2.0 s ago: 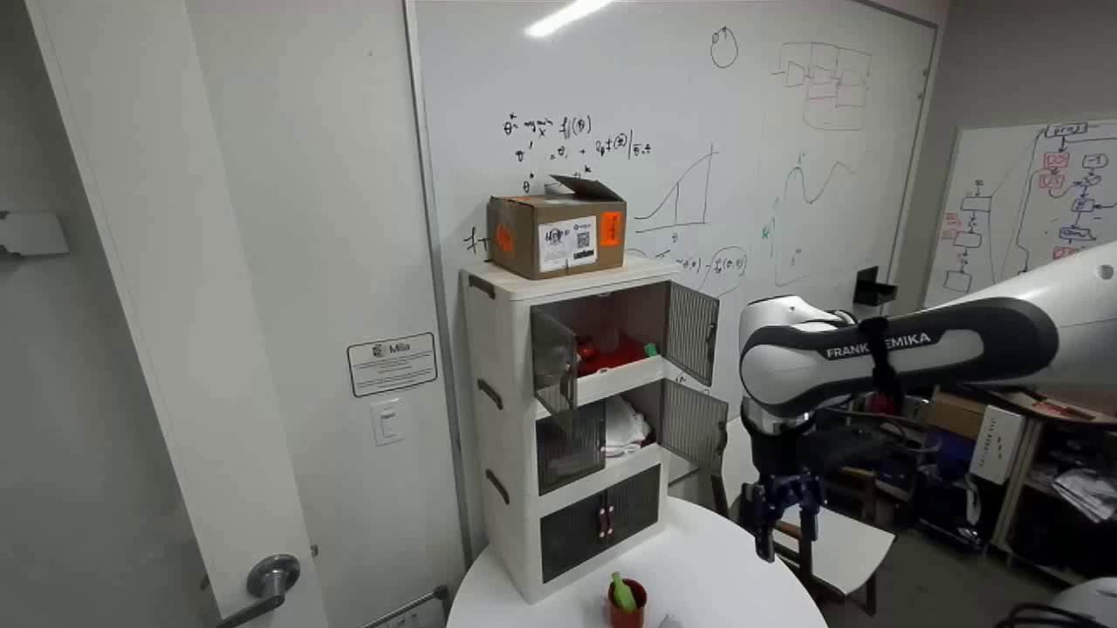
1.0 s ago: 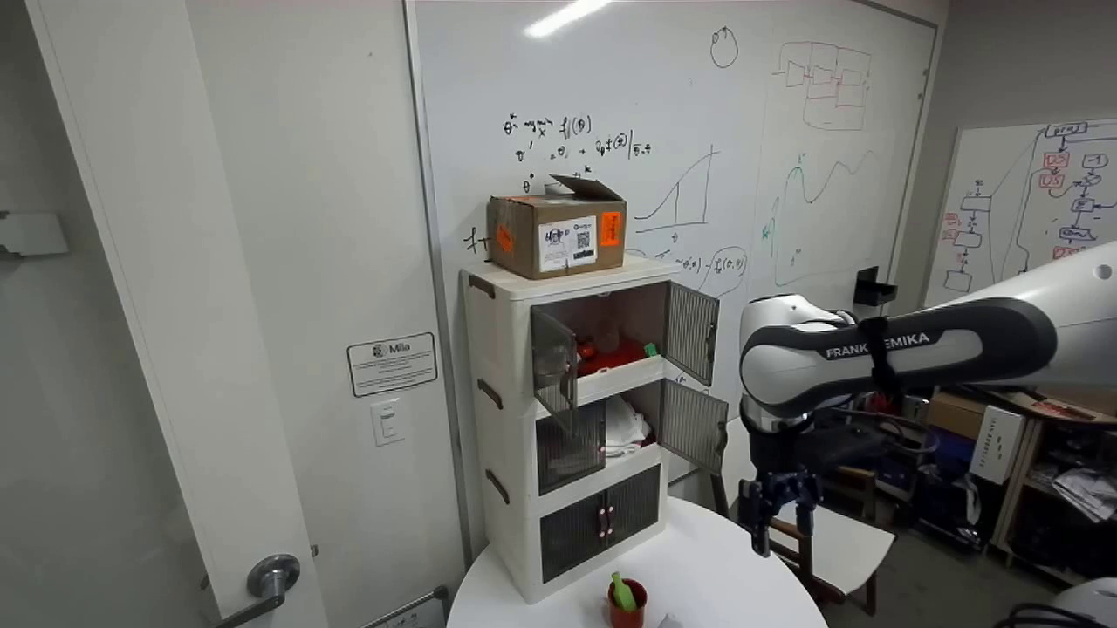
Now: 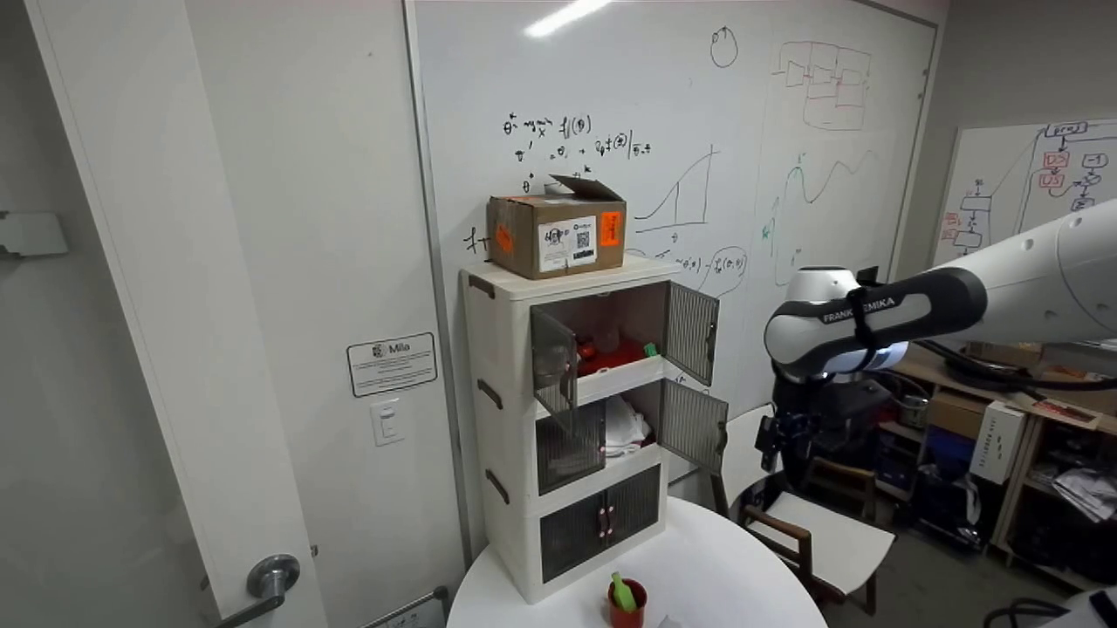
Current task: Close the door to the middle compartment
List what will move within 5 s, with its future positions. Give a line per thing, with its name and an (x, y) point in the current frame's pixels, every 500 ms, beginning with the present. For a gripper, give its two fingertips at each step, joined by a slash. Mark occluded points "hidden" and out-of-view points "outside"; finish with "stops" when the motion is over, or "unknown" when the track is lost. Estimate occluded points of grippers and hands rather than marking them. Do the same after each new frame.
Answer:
translucent ribbed cabinet door: (693, 426) (693, 426) (693, 426) (693, 426) (693, 426) (693, 426) (693, 426) (679, 426) (664, 427) (653, 427) (653, 427)
translucent ribbed cabinet door: (691, 331) (691, 331) (691, 331) (691, 331) (691, 331) (691, 331) (691, 331) (681, 332) (671, 333) stops
gripper: (801, 456)/(769, 471) (798, 449)/(779, 466) (789, 447)/(770, 466) (760, 428)/(743, 451) (746, 409)/(729, 434) (733, 404)/(715, 428) (730, 402)/(713, 425) (698, 408)/(683, 430) (634, 425)/(625, 449) (662, 431)/(654, 458) (703, 434)/(691, 461)

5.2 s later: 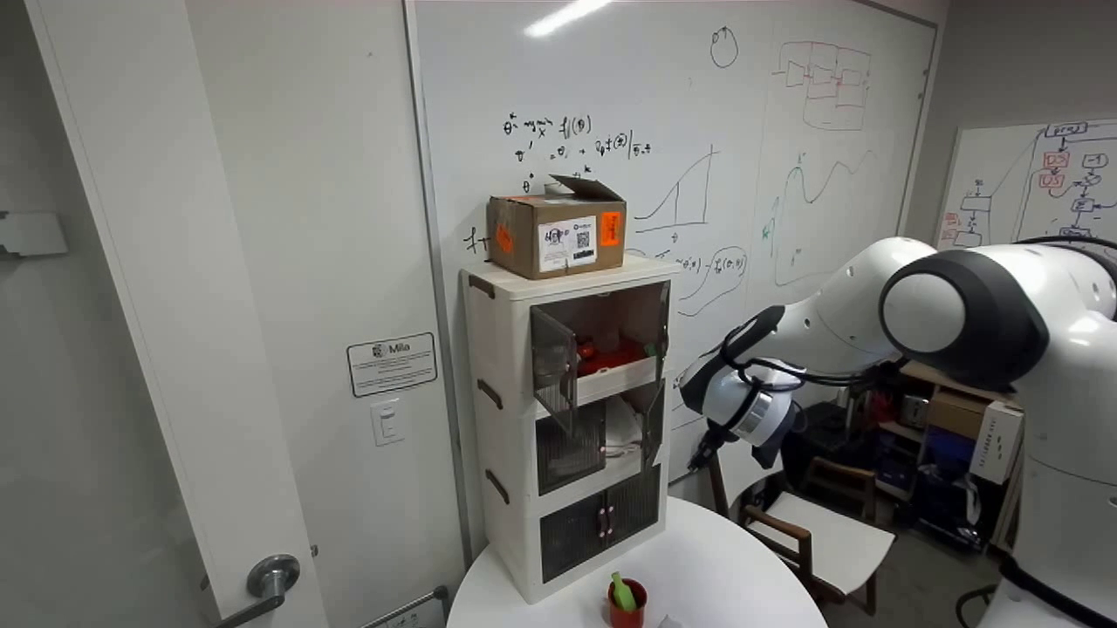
gripper: (704, 442)/(690, 468) (696, 437)/(678, 457) (667, 420)/(647, 434) (653, 406)/(632, 418) (653, 415)/(630, 423) (653, 414)/(628, 419) (651, 424)/(626, 430) (641, 425)/(618, 436) (639, 420)/(616, 432) (645, 427)/(623, 440) (691, 472)/(666, 489)

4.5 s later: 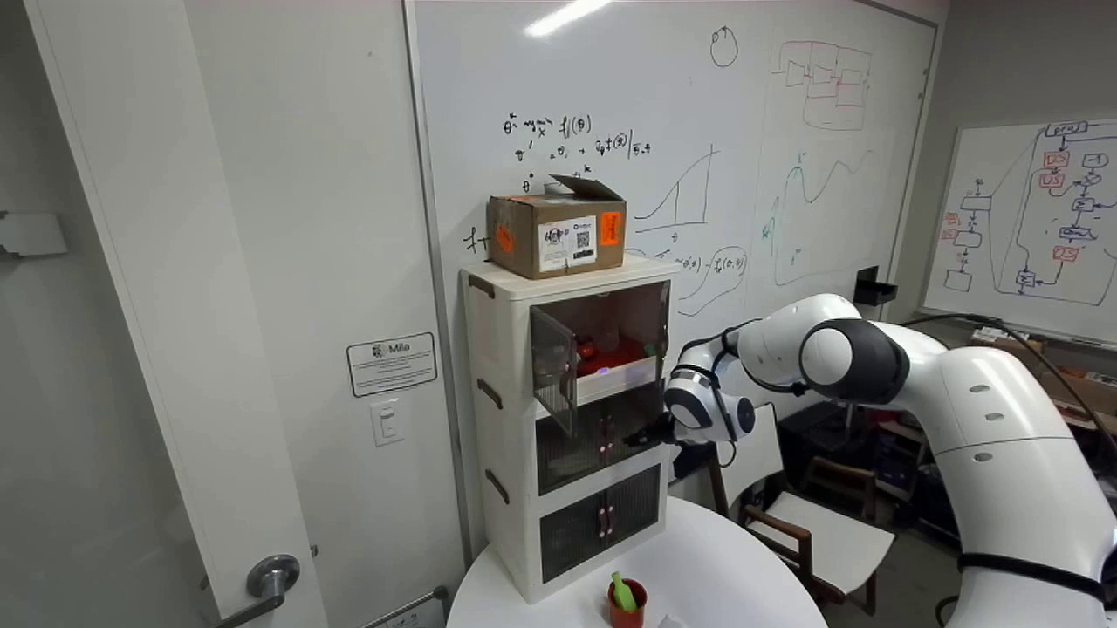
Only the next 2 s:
gripper: (648, 429)/(625, 441) (693, 476)/(668, 492) (729, 493)/(695, 513) (722, 436)/(684, 446) (708, 409)/(672, 415)

